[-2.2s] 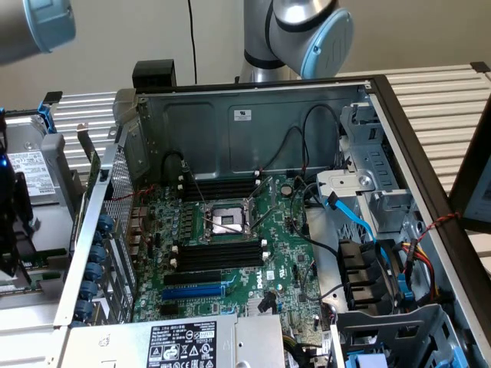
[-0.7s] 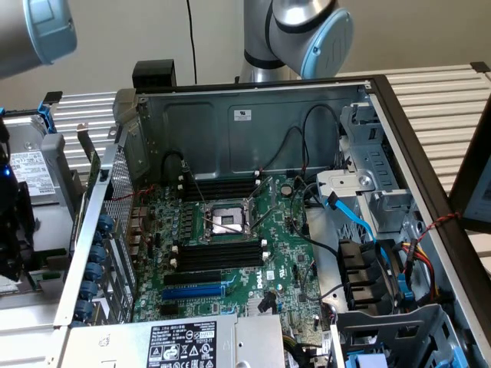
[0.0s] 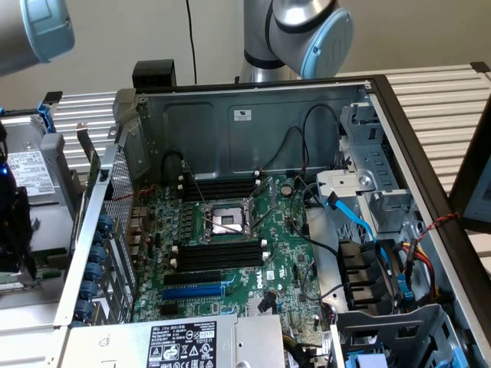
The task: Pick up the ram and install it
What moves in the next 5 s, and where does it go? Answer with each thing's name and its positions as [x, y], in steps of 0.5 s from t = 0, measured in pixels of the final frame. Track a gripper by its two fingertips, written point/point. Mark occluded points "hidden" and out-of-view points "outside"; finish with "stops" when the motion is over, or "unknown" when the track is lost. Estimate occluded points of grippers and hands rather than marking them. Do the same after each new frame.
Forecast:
green RAM stick: [11, 283] [9, 273] [6, 263] [3, 252] [2, 242] [2, 231] [2, 222] [2, 210] [2, 197] [2, 183] [4, 172]
black two-finger gripper: [30, 281]/[32, 277] [25, 271]/[27, 267] [18, 260]/[21, 256] [11, 249]/[13, 245] [6, 239]/[9, 236] [3, 230]/[5, 226] [1, 220]/[4, 216] outside outside outside outside

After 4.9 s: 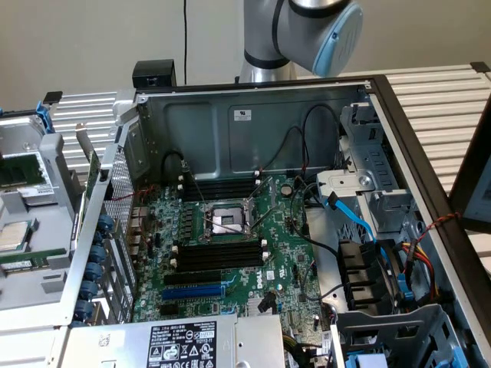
green RAM stick: [2, 173] [16, 171] [31, 169] [46, 168] [61, 166] [79, 165] [98, 163] [111, 159] [122, 152] [133, 140] [143, 130]
black two-finger gripper: outside outside outside outside [82, 163]/[84, 157] [97, 161]/[99, 156] [117, 159]/[118, 154] [130, 155]/[132, 150] [141, 148]/[143, 143] [152, 136]/[153, 132] [162, 127]/[163, 122]

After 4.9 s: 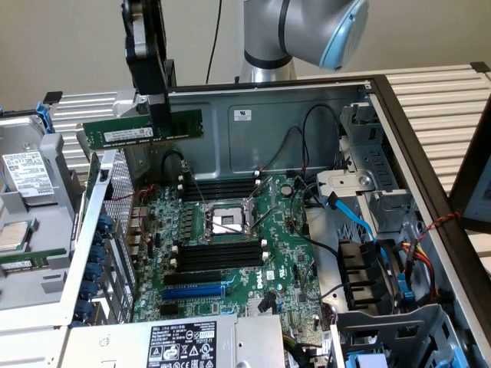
green RAM stick: [143, 130] [159, 128] [176, 123] [191, 117] [194, 118] [194, 119] [196, 118] [199, 117] [201, 122] [203, 127] [209, 127]
black two-finger gripper: [162, 127]/[163, 122] [178, 124]/[178, 120] [194, 120]/[195, 116] [209, 115]/[209, 110] [212, 116]/[212, 111] [211, 116]/[211, 112] [213, 116]/[213, 111] [216, 115]/[216, 110] [217, 119]/[217, 115] [219, 123]/[219, 119] [225, 124]/[225, 119]

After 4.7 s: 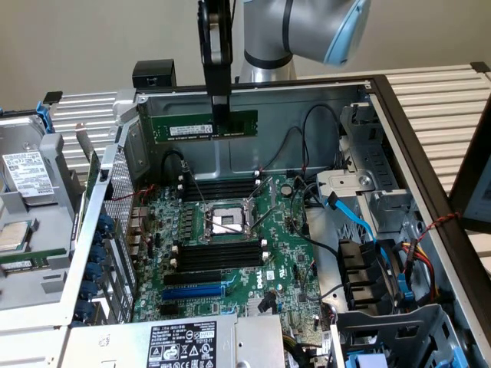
green RAM stick: [205, 127] [211, 127] [218, 128] [226, 130] [226, 133] [226, 137] [226, 140] [223, 142] [221, 144] [219, 154] [219, 165]
black two-finger gripper: [222, 123]/[222, 119] [228, 125]/[228, 120] [235, 126]/[235, 121] [242, 127]/[242, 122] [242, 130]/[242, 125] [242, 134]/[242, 129] [242, 137]/[242, 133] [240, 140]/[240, 135] [237, 142]/[237, 138] [235, 151]/[235, 147] [234, 162]/[234, 158]

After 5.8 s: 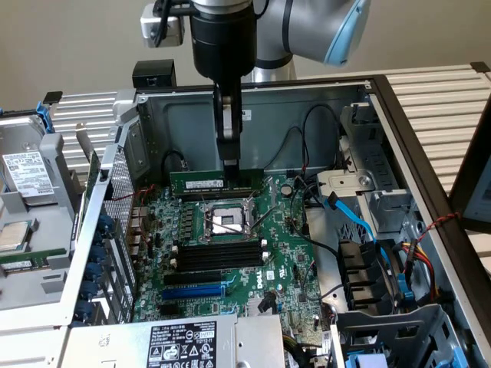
green RAM stick: [217, 182] [217, 189] [218, 195] [219, 202] [219, 208] [219, 213] [220, 217] [220, 222] [220, 225] [220, 229] [220, 231]
black two-finger gripper: [232, 180]/[232, 176] [232, 186]/[232, 182] [232, 193]/[232, 189] [232, 200]/[232, 196] [233, 205]/[233, 201] [233, 210]/[233, 206] [233, 215]/[233, 211] [234, 219]/[234, 215] [234, 223]/[234, 219] [234, 226]/[234, 223] [234, 229]/[234, 225]

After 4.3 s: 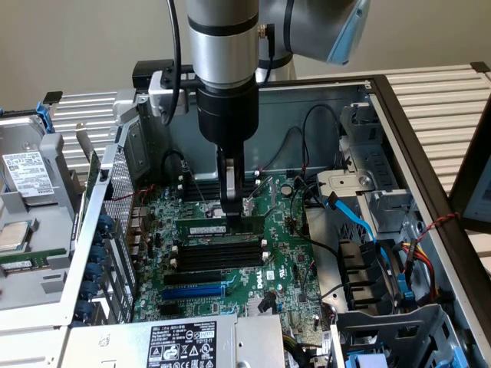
green RAM stick: [220, 228] [220, 230] [220, 233] [220, 235] [220, 237] [220, 240] [219, 241] stops
black two-finger gripper: [234, 225]/[234, 222] [234, 228]/[234, 224] [234, 231]/[234, 227] [234, 233]/[234, 229] [233, 235]/[233, 231] [232, 237]/[232, 233] [232, 239]/[232, 235] stops

